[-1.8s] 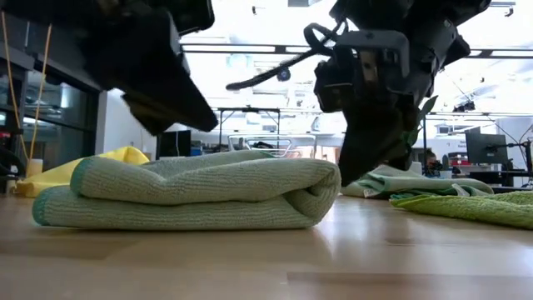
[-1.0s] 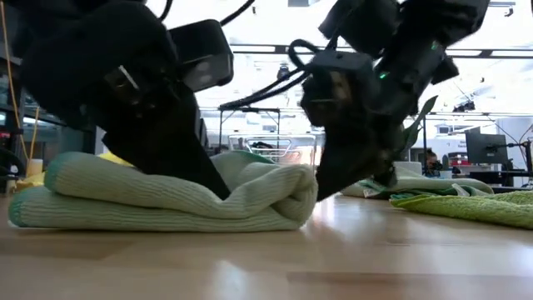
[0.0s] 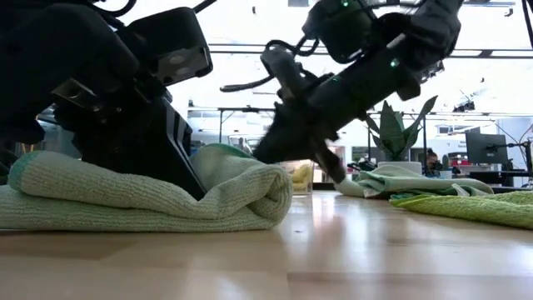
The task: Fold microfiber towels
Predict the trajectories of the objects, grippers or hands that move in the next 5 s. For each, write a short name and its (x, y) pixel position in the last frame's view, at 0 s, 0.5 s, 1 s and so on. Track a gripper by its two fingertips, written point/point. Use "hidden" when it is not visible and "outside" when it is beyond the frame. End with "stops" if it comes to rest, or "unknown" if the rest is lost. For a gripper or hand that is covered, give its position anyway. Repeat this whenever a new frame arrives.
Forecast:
folded pale green towel: (143, 193) (143, 193) (143, 193) (132, 194) (121, 194) (121, 194) (108, 196) (108, 194) (107, 191) (110, 190) (129, 189)
robot's left gripper: (186, 210)/(186, 210) (186, 208)/(186, 208) (187, 207)/(187, 207) (183, 179)/(183, 179) (118, 63)/(118, 63) (60, 118)/(60, 118) outside (19, 123)/(19, 123) (15, 118)/(15, 118) (26, 55)/(26, 55) (34, 56)/(34, 56)
robot's right gripper: (248, 165)/(248, 165) (257, 182)/(257, 182) (240, 143)/(240, 143) (273, 144)/(273, 144) (276, 92)/(276, 92) (237, 112)/(237, 112) (242, 204)/(242, 204) (265, 110)/(265, 110) (228, 55)/(224, 79) (121, 128)/(131, 141) (145, 252)/(169, 217)

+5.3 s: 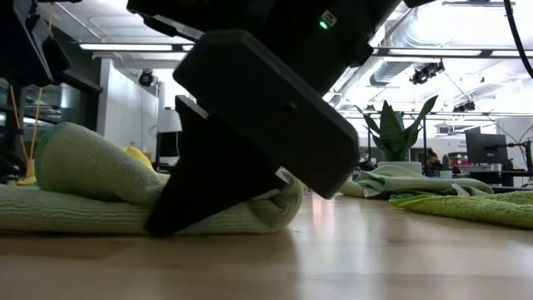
folded pale green towel: (140, 188) (192, 120) (244, 52) (279, 78) (283, 122) (281, 147) (279, 163) (281, 165) (284, 171) stops
robot's left gripper: (38, 58)/(37, 58) (63, 21)/(63, 21) outside outside outside outside outside stops
robot's right gripper: (175, 249)/(185, 223) (220, 169)/(220, 169) (251, 28)/(251, 29) (281, 63)/(281, 63) (287, 103)/(287, 103) (268, 132)/(268, 132) (289, 149)/(289, 149) (278, 147)/(278, 147) (292, 172)/(292, 172) (284, 171)/(286, 172) (288, 143)/(289, 146)

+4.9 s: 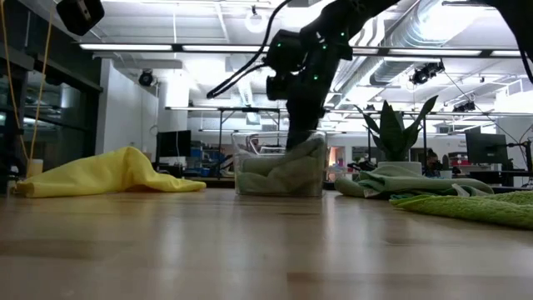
robot's right gripper: (288, 150)/(289, 154) (303, 149)/(303, 150) (310, 165)/(310, 165) (287, 135)/(287, 135) (286, 173)/(286, 173) (287, 180)/(287, 180) (286, 138)/(286, 138) (299, 83)/(299, 83) (339, 75)/(339, 75) (384, 146)/(383, 148) (403, 201)/(396, 202)

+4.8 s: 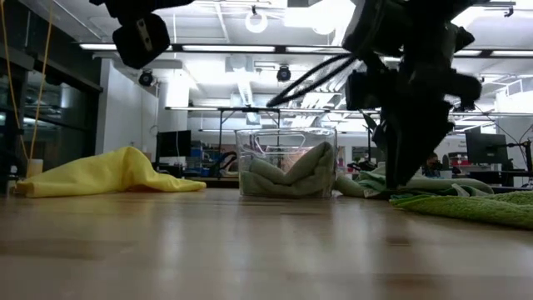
lime green towel: (487, 208) (487, 209) (424, 191) (361, 172) (345, 168) (341, 167) (341, 169) (323, 172) (301, 175) (285, 177) (279, 177)
robot's left gripper: outside outside (215, 28)/(215, 24) (234, 41)/(235, 13) (242, 50)/(243, 23) (254, 50)/(256, 24) (253, 38)/(254, 23) (253, 33)/(253, 32) (227, 36)/(227, 36) (209, 60)/(209, 60) (209, 62)/(209, 62)
robot's right gripper: (397, 186)/(390, 190) (408, 211)/(403, 211) (318, 132)/(318, 132) (258, 53)/(258, 53) (251, 43)/(251, 43) (249, 41)/(249, 41) (253, 48)/(253, 48) (253, 48)/(253, 48) (275, 59)/(276, 65) (391, 98)/(366, 121) (364, 179)/(342, 186)

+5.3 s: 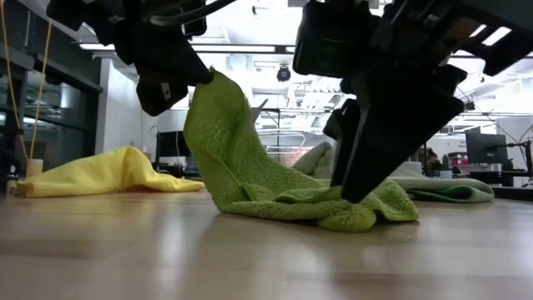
lime green towel: (275, 178) (270, 176) (261, 141) (253, 107) (252, 93) (256, 115) (240, 147) (245, 150) (232, 180) (217, 196) (212, 192)
robot's left gripper: (207, 62)/(207, 62) (194, 60)/(194, 60) outside outside outside (117, 1)/(117, 1) outside outside outside (32, 102)/(32, 102) (45, 115)/(45, 115)
robot's right gripper: (343, 201)/(331, 205) (350, 170)/(349, 171) (347, 8)/(347, 8) (366, 1)/(366, 1) outside (396, 33)/(396, 33) (490, 91)/(490, 91) outside (440, 107)/(440, 107) (370, 149)/(370, 149) (370, 155)/(370, 155)

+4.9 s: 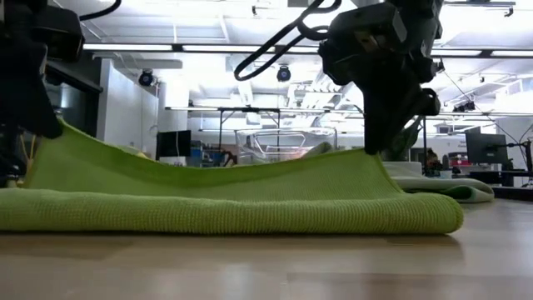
lime green towel: (212, 193) (210, 189) (210, 197) (210, 205) (210, 211) stops
robot's left gripper: (52, 116)/(52, 116) (27, 125)/(27, 125) (34, 125)/(34, 125) (29, 134)/(33, 128) outside (6, 117)/outside outside outside outside outside outside
robot's right gripper: (370, 155)/(370, 155) (366, 154)/(366, 154) (363, 154)/(363, 154) (351, 151)/(362, 156) (435, 141)/(427, 147) (467, 118)/(458, 146) (436, 112)/(431, 139) (432, 121)/(393, 141) (423, 211)/(392, 206) (437, 215)/(404, 210) (457, 252)/(417, 240)

